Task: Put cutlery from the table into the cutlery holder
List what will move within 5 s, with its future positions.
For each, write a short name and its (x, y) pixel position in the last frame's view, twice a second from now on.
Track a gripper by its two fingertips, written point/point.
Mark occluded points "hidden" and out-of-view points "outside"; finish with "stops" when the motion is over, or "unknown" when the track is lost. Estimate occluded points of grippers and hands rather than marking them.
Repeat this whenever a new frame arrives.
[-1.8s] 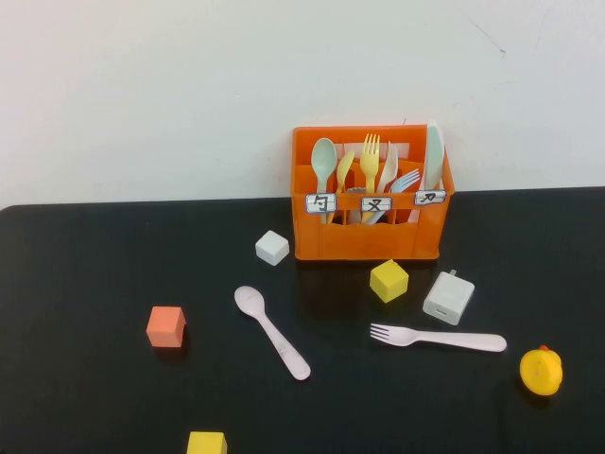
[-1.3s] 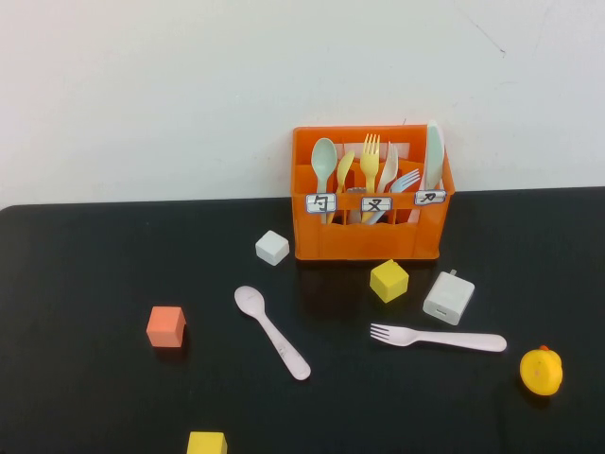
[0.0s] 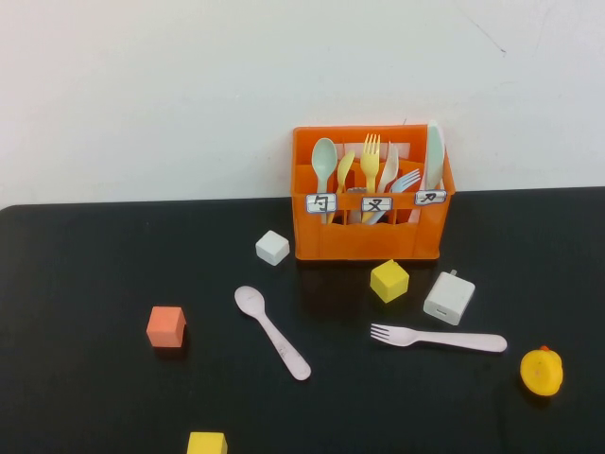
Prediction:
pink plastic spoon: (271, 332) (271, 332) (271, 332) (271, 332) (271, 332) (271, 332) (271, 332) (271, 333) (263, 335) (245, 299) (241, 178)
robot's left gripper: outside outside outside (155, 322)/(155, 322) (270, 380)/(271, 380) (279, 355)/(320, 350) (266, 347)/(304, 338) (262, 351)/(299, 343) (264, 348)/(276, 346) (247, 316)/(260, 315) (216, 184)/(229, 182)

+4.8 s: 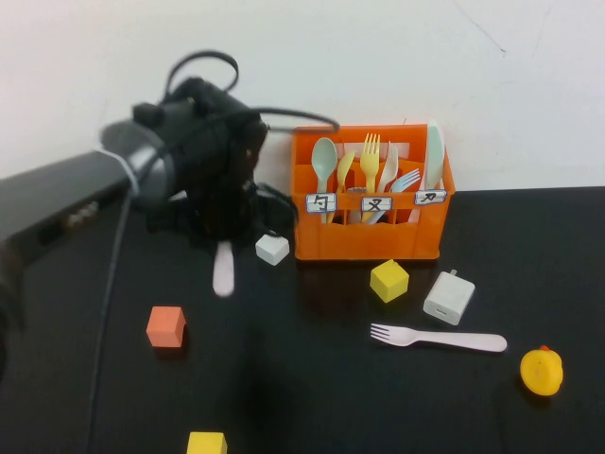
pink plastic spoon: (225, 241) (265, 82) (312, 80) (340, 102) (336, 139) (325, 166) (320, 185) stops
robot's left gripper: (223, 244)/(236, 242) (266, 85)/(280, 82) (324, 70)/(336, 70) (339, 124)/(350, 125) (339, 138)/(352, 140) (279, 100)/(293, 102) (192, 67)/(193, 67) (142, 280)/(142, 280) (69, 437)/(70, 437) (79, 428)/(80, 428) (81, 422)/(81, 422)
robot's right gripper: outside outside outside outside outside outside outside (551, 340)/(551, 340) (459, 335)/(459, 335) (421, 350)/(418, 325) (419, 357)/(416, 329)

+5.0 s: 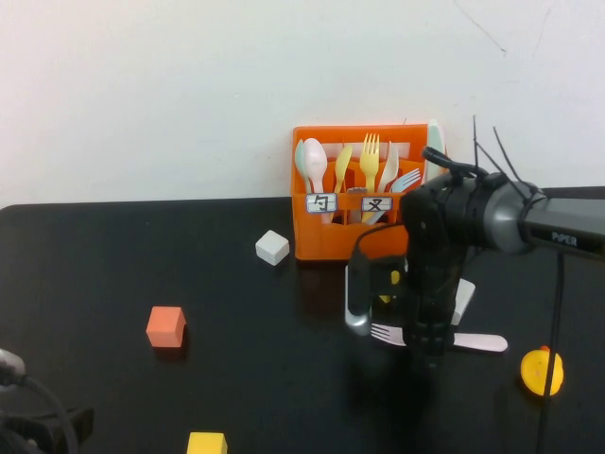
pink plastic fork: (438, 338) (438, 338) (437, 334) (381, 310) (334, 144) (348, 115) (362, 129) (373, 165) (378, 196) (379, 201) (379, 201)
robot's left gripper: (81, 422)/(81, 422) (81, 419)/(82, 419) (82, 418)/(82, 418) (80, 416)/(80, 416) (80, 416)/(80, 416) (78, 419)/(78, 419) (78, 419)/(78, 419) (78, 419)/(78, 419) (56, 408)/(56, 408) (10, 414)/(10, 414) (8, 412)/(8, 412)
robot's right gripper: (419, 357)/(416, 329) (433, 354)/(434, 328) (429, 345)/(432, 336) (374, 315)/(378, 308) (325, 142)/(333, 136) (350, 82)/(360, 78) (348, 130)/(357, 126) (341, 129)/(365, 117) (342, 19)/(342, 18) (451, 106)/(452, 106) (584, 365)/(585, 364)

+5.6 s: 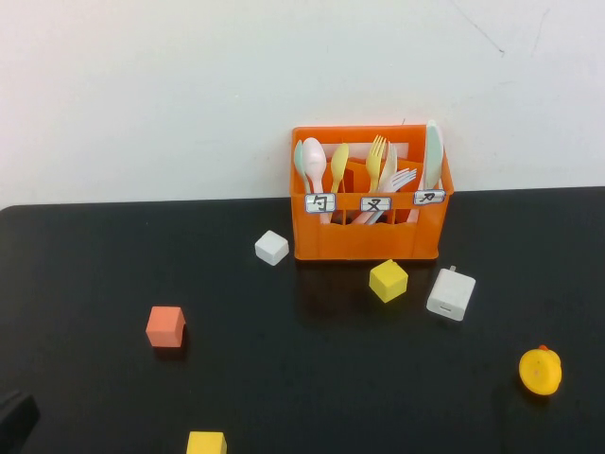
robot's left gripper: (14, 410)/(14, 410) (16, 422)/(16, 422) (17, 424)/(17, 424) outside outside stops

